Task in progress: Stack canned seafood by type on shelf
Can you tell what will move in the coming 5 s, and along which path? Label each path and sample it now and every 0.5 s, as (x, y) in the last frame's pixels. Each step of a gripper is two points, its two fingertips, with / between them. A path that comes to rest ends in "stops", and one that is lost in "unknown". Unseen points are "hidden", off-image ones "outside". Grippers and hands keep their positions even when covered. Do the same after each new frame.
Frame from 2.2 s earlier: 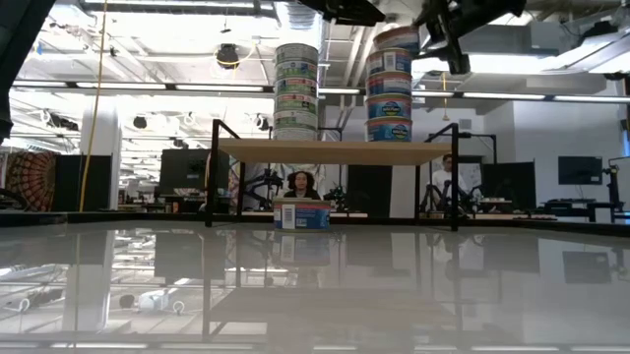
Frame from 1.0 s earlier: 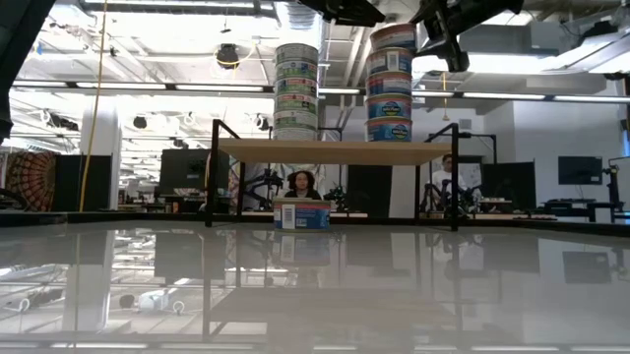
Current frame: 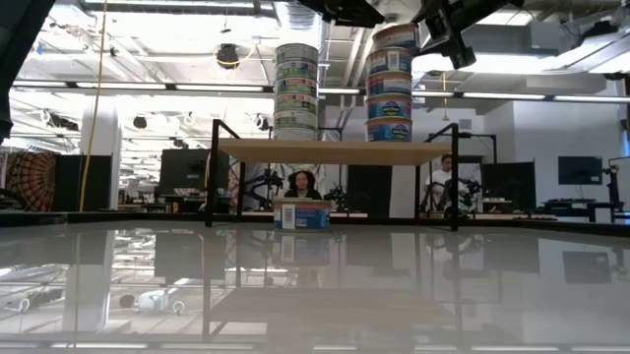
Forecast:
robot's left gripper: (375, 24)/(382, 20) (375, 22)/(383, 19) (376, 22)/(382, 20) (376, 24)/(379, 21) (375, 26)/(377, 24) (373, 18)/(374, 16) (371, 14)/(371, 11) (366, 13)/(354, 13) (345, 105)/(326, 104) (306, 174)/(293, 195) (289, 201)/(281, 215)
robot's right gripper: (401, 30)/(411, 55) (398, 32)/(409, 57) (398, 31)/(410, 56) (401, 25)/(412, 51) (399, 20)/(411, 51) (401, 22)/(416, 55) (402, 19)/(415, 51) outside/(439, 20) outside/(432, 8) outside/(420, 22) (405, 1)/(405, 33)

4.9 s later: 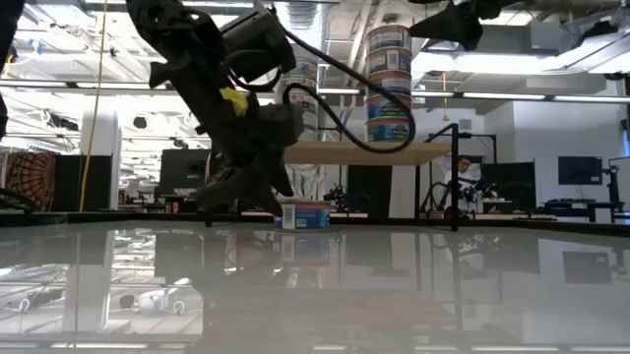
blue and pink seafood can: (302, 213) (302, 213) (293, 200) (324, 199) (346, 199) (339, 199) (311, 200) (295, 201) (287, 202) (292, 201) (303, 199)
robot's left gripper: (289, 197)/(280, 214) (286, 211)/(282, 217) (266, 236)/(266, 236) (259, 192)/(259, 192) (257, 153)/(252, 155) (234, 162)/(231, 163) (240, 153)/(241, 156) (249, 172)/(246, 180) (253, 192)/(247, 196) (280, 203)/(267, 205) (310, 157)/(296, 148)
robot's right gripper: (409, 1)/(409, 33) outside/(397, 26) outside/(401, 28) (409, 6)/(406, 42) (405, 128)/(404, 148) (346, 175)/(361, 187) (306, 186)/(328, 202) (280, 195)/(304, 206) (314, 200)/(332, 197) (290, 178)/(302, 184) (308, 188)/(319, 198)

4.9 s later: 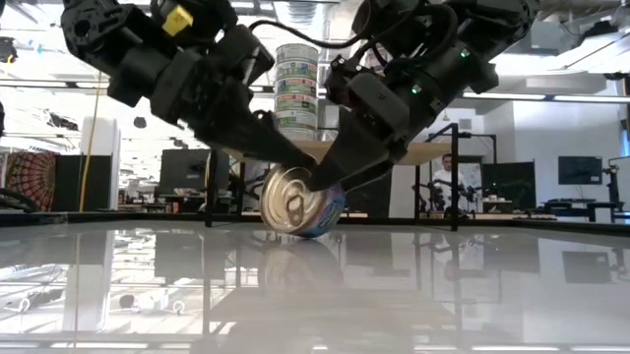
blue and pink seafood can: (302, 200) (296, 198) (254, 198) (236, 198) (229, 198) (232, 198) (246, 175) (261, 151) (279, 120) (301, 73) (304, 67)
robot's left gripper: (305, 165)/(290, 159) (305, 144)/(289, 136) (260, 137)/(243, 135) (239, 146)/(224, 141) (229, 154)/(222, 144) (220, 196)/(212, 196) (235, 195)/(229, 205) (273, 136)/(269, 150) (293, 105)/(289, 119) (313, 44)/(312, 60) (312, 42)/(314, 58)
robot's right gripper: (308, 189)/(317, 197) (309, 190)/(326, 201) (314, 193)/(321, 197) (315, 193)/(322, 197) (322, 194)/(330, 198) (322, 190)/(330, 194) (352, 173)/(355, 179) (325, 101)/(326, 93) (321, 99)/(321, 82) (316, 91)/(318, 67) (316, 87)/(317, 71)

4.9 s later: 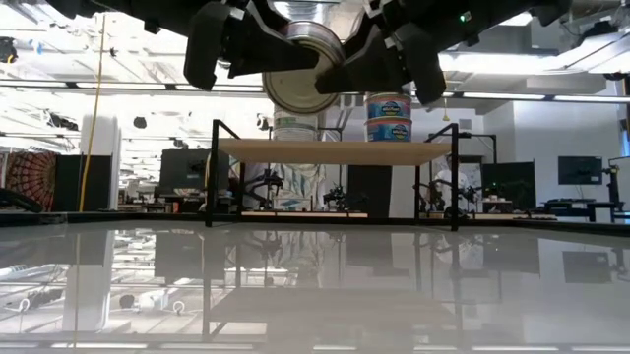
blue and pink seafood can: (304, 68) (312, 68) (336, 49) (354, 0) hidden (399, 7) stops
robot's left gripper: (314, 41)/(314, 57) (299, 34)/(306, 54) outside (261, 38)/(262, 18) (288, 58)/(289, 38) (300, 49)/(300, 25) (300, 44)/(302, 26) (298, 48)/(303, 34) (299, 41)/(304, 28) stops
robot's right gripper: (317, 88)/(317, 72) (319, 90)/(321, 73) (349, 64)/(351, 41) outside outside (411, 17)/outside (413, 26)/(408, 4) (408, 28)/(403, 5) (409, 30)/outside (406, 26)/outside (408, 24)/outside

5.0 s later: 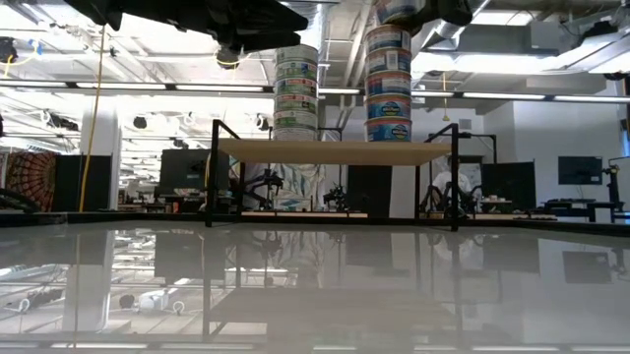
blue and pink seafood can: (401, 9) (396, 10) (391, 12) (389, 14) stops
robot's left gripper: (300, 38)/(305, 25) (300, 35)/(306, 21) (300, 38)/(305, 24) (301, 37)/(305, 22) (301, 35)/(306, 20) (285, 23)/(286, 1) (237, 2)/outside (227, 34)/(222, 8) (228, 13)/outside (210, 37)/(186, 4) (195, 48)/(171, 18)
robot's right gripper: (408, 24)/outside (400, 19)/outside (396, 20)/outside (396, 16)/outside (394, 16)/outside outside outside outside outside outside/(513, 13) (536, 1)/(520, 35)

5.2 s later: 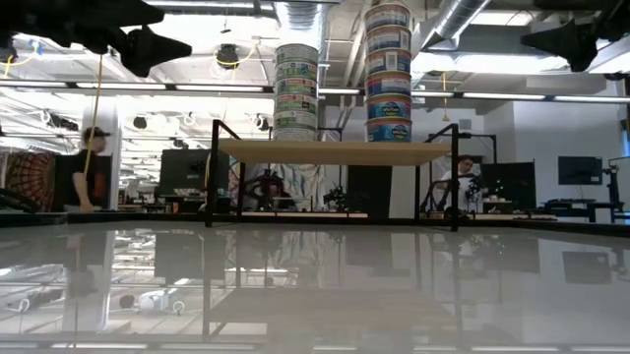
robot's left gripper: (190, 49)/(165, 20) (173, 51)/(149, 22) (157, 67)/(123, 35) (149, 63)/(102, 27) (151, 82)/(108, 49) (156, 84)/(119, 55) (160, 99)/(129, 76) stops
robot's right gripper: (537, 2)/(523, 37) (529, 15)/(523, 46) (523, 12)/(517, 39) (526, 12)/(516, 39) (527, 21)/(513, 49) (525, 41)/(511, 69) (526, 32)/(512, 63) (525, 42)/(511, 68) (524, 57)/(510, 78) stops

